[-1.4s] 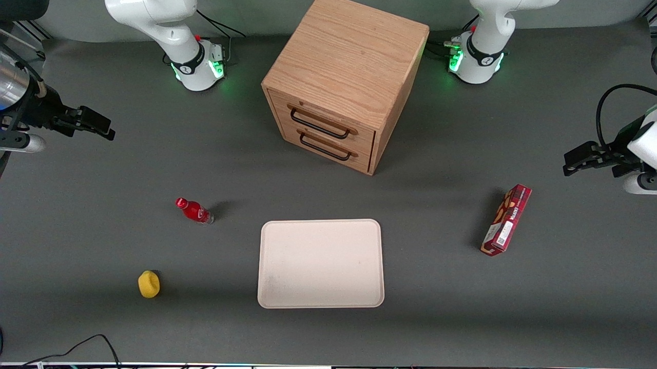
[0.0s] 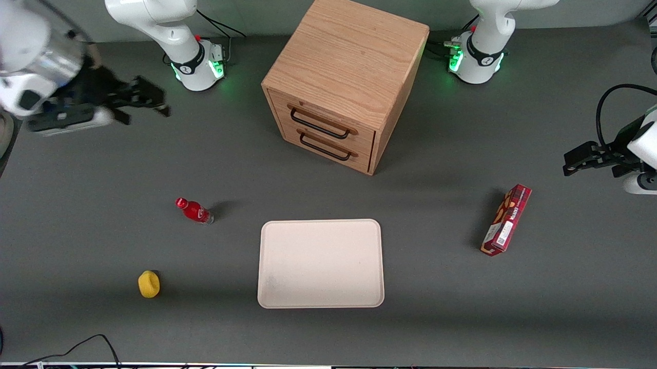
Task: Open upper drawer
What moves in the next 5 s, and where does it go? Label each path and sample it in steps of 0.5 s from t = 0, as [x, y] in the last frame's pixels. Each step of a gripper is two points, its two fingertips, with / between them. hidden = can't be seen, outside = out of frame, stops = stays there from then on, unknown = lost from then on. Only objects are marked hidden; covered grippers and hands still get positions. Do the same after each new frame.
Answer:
wooden upper drawer with black handle: [340, 84] [340, 84] [340, 84] [340, 84] [340, 84] [337, 89] [334, 95] [324, 114] [316, 129] [307, 147] [301, 158]
gripper: [131, 121]/[168, 114] [228, 128]/[259, 103] [290, 157]/[309, 128] [303, 153]/[320, 125] [306, 154]/[322, 127] [308, 154]/[325, 128] [304, 168]/[321, 142] [293, 189]/[311, 165] [284, 206]/[301, 180] [268, 225]/[283, 197] [257, 244]/[272, 216]

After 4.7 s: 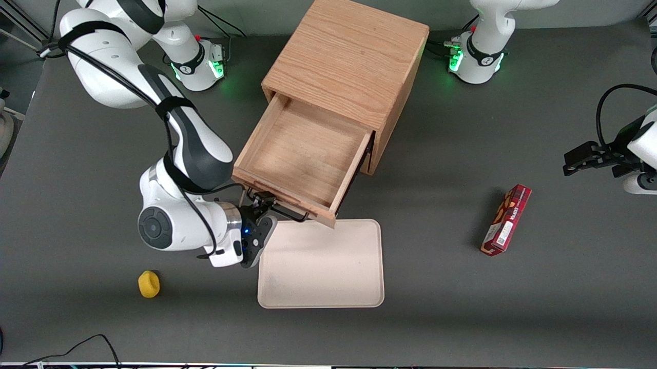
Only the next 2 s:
gripper: [262, 233]/[277, 205] [253, 246]/[269, 217] [226, 229]/[248, 195] [113, 162]/[153, 143] [96, 140]/[134, 138]

